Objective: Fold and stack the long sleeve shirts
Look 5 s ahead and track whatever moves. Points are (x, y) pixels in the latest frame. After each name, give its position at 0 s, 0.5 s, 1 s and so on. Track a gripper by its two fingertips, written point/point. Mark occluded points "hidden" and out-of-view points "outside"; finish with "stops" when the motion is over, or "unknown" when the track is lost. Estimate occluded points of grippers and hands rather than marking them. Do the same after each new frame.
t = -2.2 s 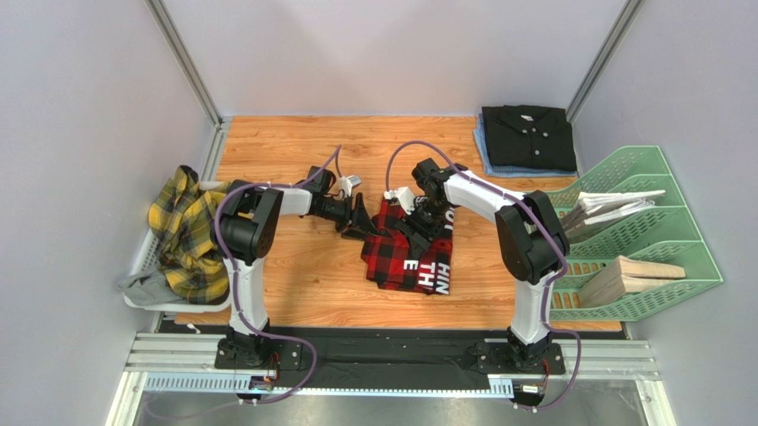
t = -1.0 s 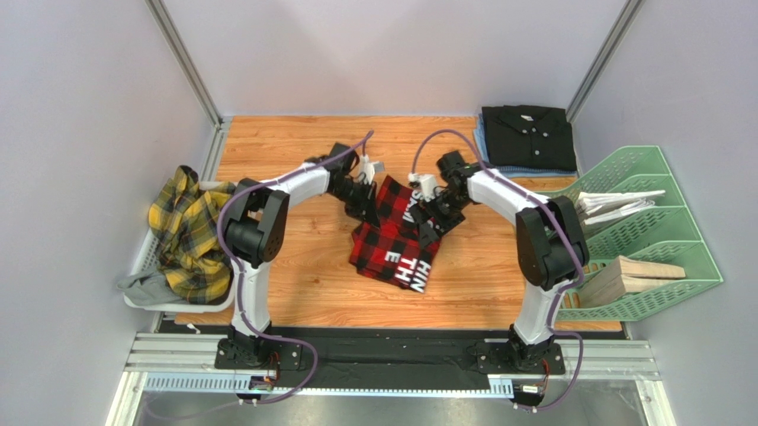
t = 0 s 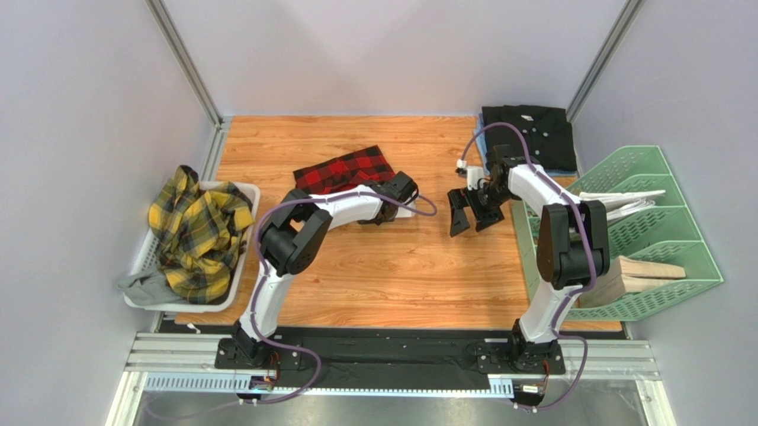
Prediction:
red and black plaid shirt: (349, 189) (349, 189) (349, 189) (370, 202) (373, 203) (396, 238) (405, 248) (403, 246) (400, 238) (400, 238) (396, 254)
robot's left gripper: (355, 197)/(357, 214) (380, 203)/(387, 223) (315, 191)/(315, 191) (394, 249)/(394, 249) (349, 166)/(349, 167) (379, 252)/(379, 252) (373, 212)/(374, 212) (354, 231)/(354, 231) (360, 186)/(371, 199) (393, 194)/(403, 208) (365, 237)/(373, 246)
robot's right gripper: (452, 235)/(475, 230) (449, 236)/(472, 232) (445, 235)/(466, 233) (451, 233)/(472, 233) (448, 226)/(463, 228) (448, 234)/(457, 236) (450, 228)/(457, 229) (438, 238)/(443, 239) (435, 219)/(446, 219) (433, 216)/(444, 217) (419, 231)/(427, 230)

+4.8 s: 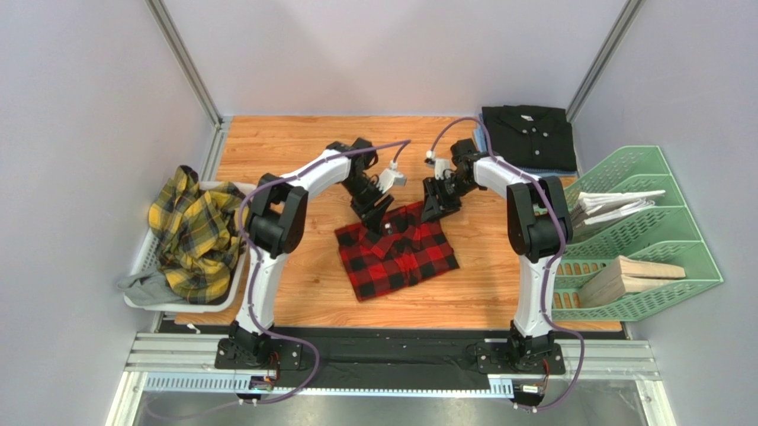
red and black plaid shirt: (397, 251) (395, 262) (395, 267) (398, 261) (398, 253) (399, 240) (439, 165) (475, 138) (505, 118) (518, 119) (523, 122)
robot's left gripper: (373, 225)/(379, 233) (385, 207)/(394, 219) (415, 220)/(421, 227) (420, 222)/(420, 222) (420, 202)/(420, 202) (408, 185)/(414, 191) (358, 174)/(371, 185) (344, 201)/(362, 213) stops
robot's right gripper: (423, 222)/(432, 220) (422, 234)/(433, 234) (434, 231)/(450, 236) (429, 229)/(447, 235) (424, 231)/(435, 237) (428, 223)/(428, 223) (460, 139)/(460, 139) (495, 121)/(495, 121) (527, 100)/(527, 100) (535, 101)/(535, 101) (553, 106)/(553, 106)

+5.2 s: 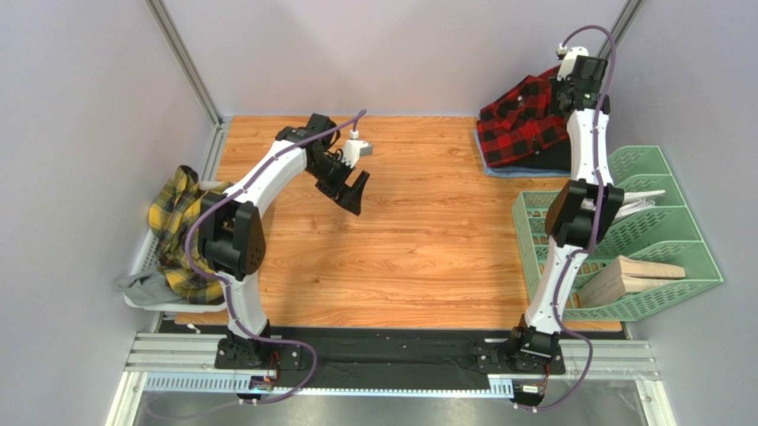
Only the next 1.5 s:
robot's left gripper: (342, 200)/(360, 213) (341, 190)/(359, 203) (337, 158)/(357, 173) (314, 210)/(337, 225)
robot's right gripper: (559, 107)/(559, 107) (566, 109)/(601, 109) (492, 114)/(524, 108) (441, 231)/(467, 220)

